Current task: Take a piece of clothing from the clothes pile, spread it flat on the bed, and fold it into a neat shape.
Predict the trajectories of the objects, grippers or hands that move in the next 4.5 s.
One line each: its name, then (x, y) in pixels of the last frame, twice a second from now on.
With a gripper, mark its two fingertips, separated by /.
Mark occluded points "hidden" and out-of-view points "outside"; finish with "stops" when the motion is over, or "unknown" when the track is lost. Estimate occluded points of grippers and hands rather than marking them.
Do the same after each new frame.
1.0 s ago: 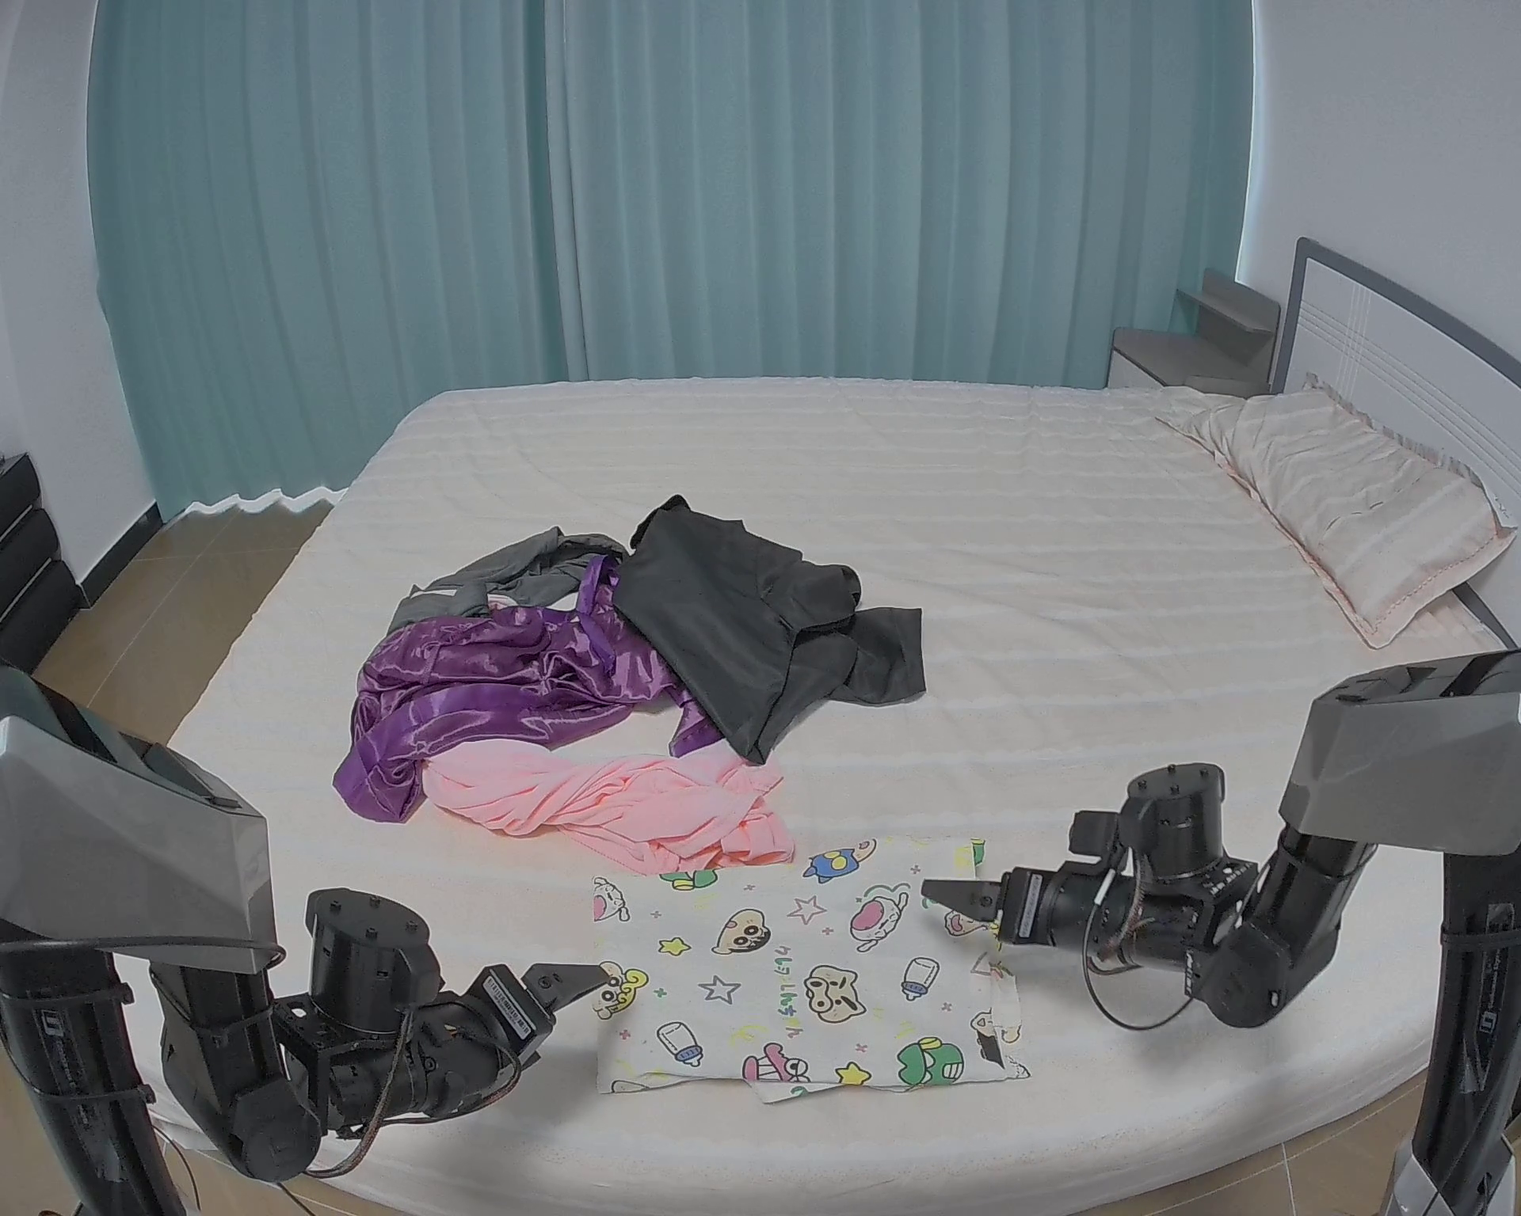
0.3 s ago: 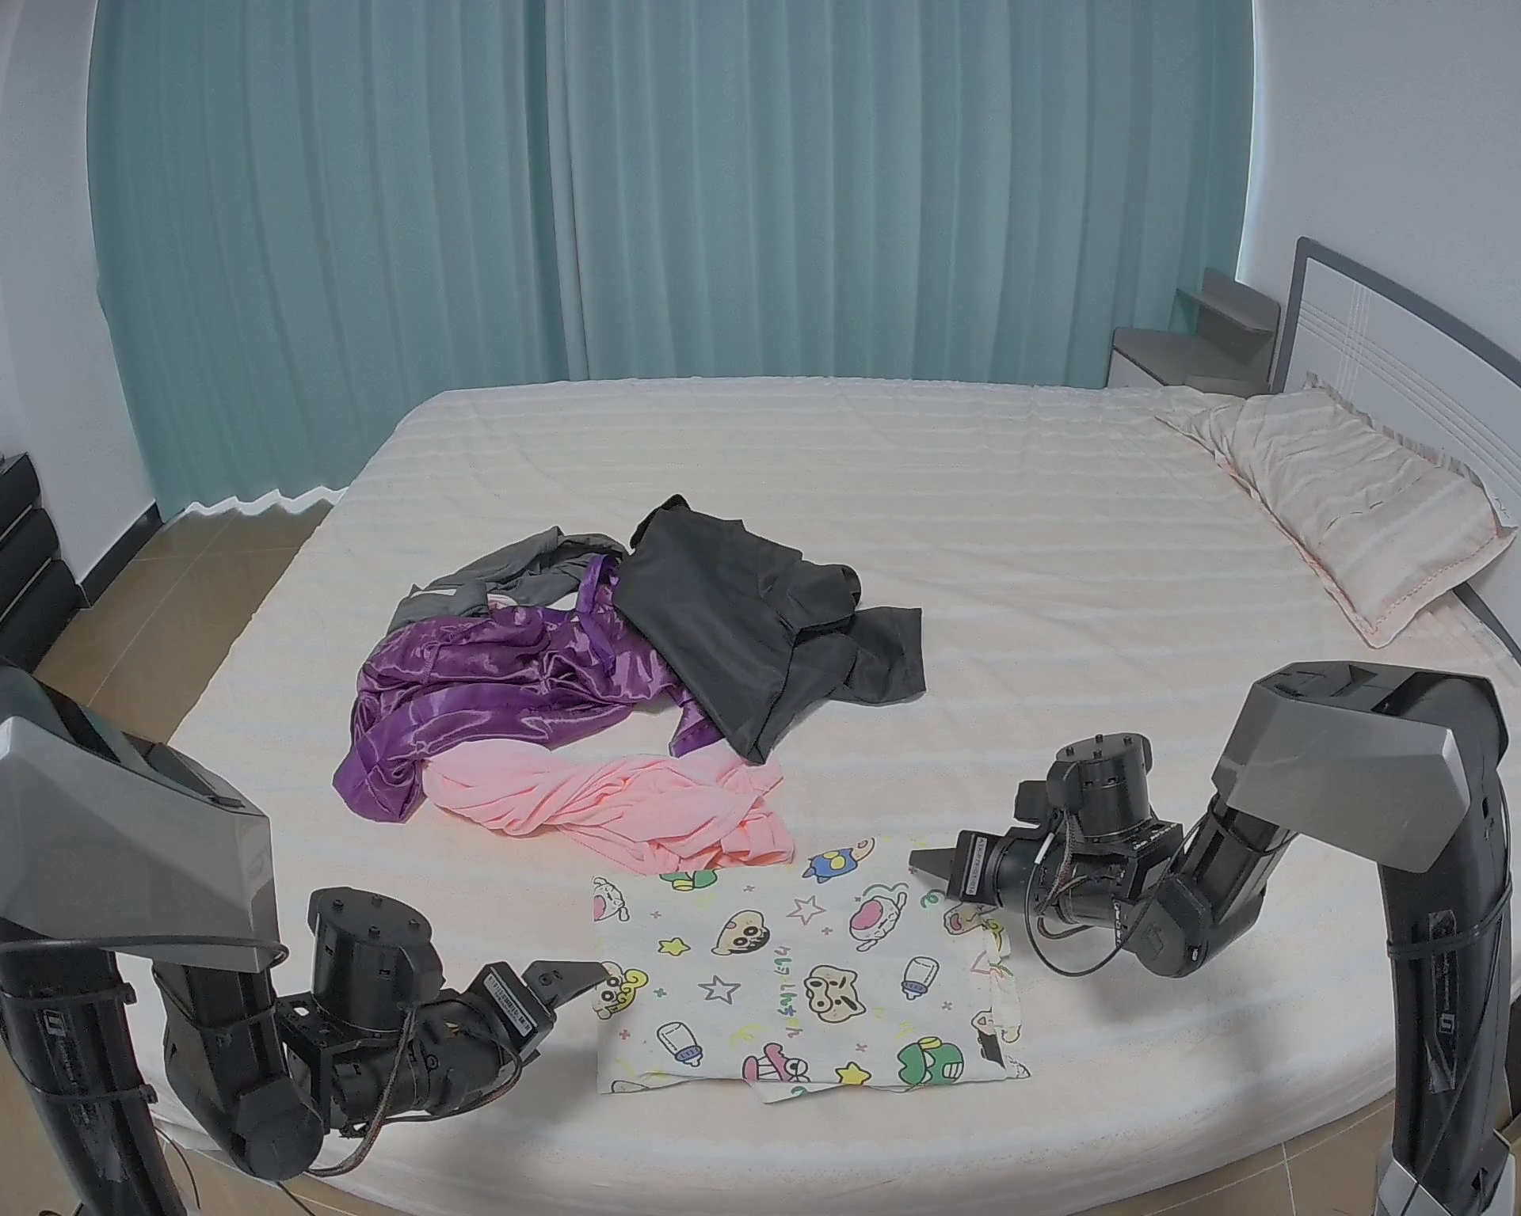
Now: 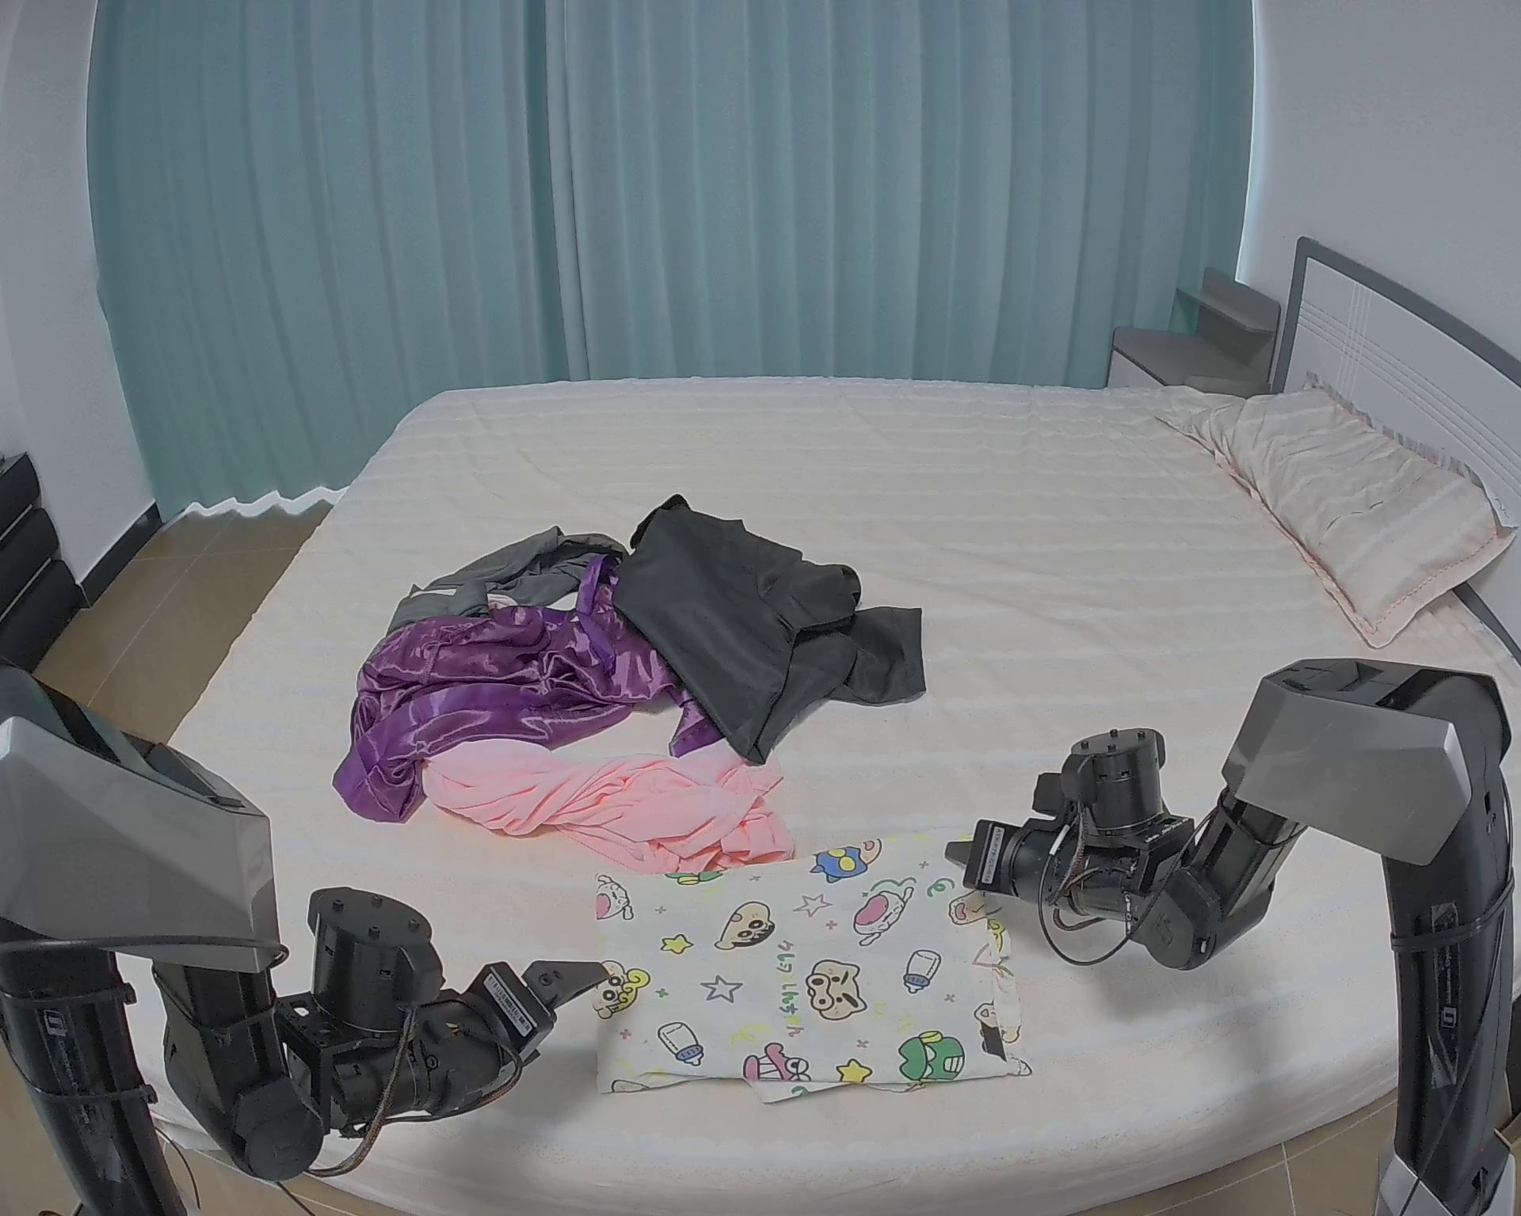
robot's left gripper: (535, 1047)/(602, 973) (535, 1047)/(602, 972) (522, 1012)/(584, 934) (406, 864)/(468, 782) (156, 770)/(204, 680) (23, 890)/(78, 857) outside/(19, 936) outside/(68, 994) (43, 993)/(142, 1039) (68, 1005)/(178, 1069)
robot's right gripper: (951, 847)/(955, 848) (968, 835)/(979, 838) (1016, 765)/(1092, 802) (1161, 735)/(1230, 771) (1328, 777)/(1385, 798) (1418, 917)/(1478, 906) (1444, 991)/outside (1439, 1000)/outside (1410, 1042)/(1498, 976) (1415, 1039)/(1500, 976)

